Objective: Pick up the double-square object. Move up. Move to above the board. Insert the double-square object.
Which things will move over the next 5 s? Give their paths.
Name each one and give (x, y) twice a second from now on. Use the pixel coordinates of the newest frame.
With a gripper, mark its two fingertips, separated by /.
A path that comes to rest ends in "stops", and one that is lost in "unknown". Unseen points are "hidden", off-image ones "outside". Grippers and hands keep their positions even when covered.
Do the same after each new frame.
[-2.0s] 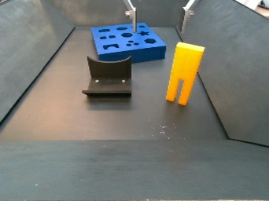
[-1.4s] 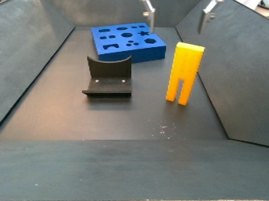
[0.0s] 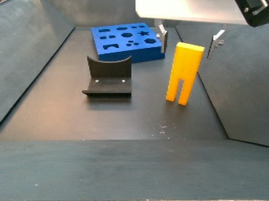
yellow double-square object: (185, 70) (184, 70) (184, 69) (185, 67) (187, 60) (191, 48) (200, 26) (205, 10) (196, 8) (177, 5) hidden
gripper: (166, 51)/(206, 56) (167, 58)/(205, 63) (177, 59)/(194, 61) (176, 57)/(193, 59) (178, 54)/(195, 56) (182, 36)/(201, 38) (191, 13)/(211, 14) outside outside outside outside

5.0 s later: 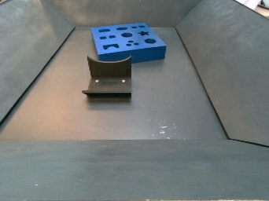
yellow double-square object: hidden hidden hidden hidden hidden hidden (119, 5) (113, 6) (108, 7) (104, 9) (102, 11)

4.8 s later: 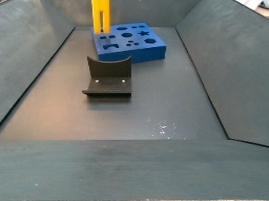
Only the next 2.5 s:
yellow double-square object: (101, 10) (103, 12) (106, 15) (107, 17) (106, 21) (107, 24)
gripper: outside outside (100, 0)/outside (99, 3)/(111, 3) (100, 12)/(111, 11) (101, 17)/(112, 16)

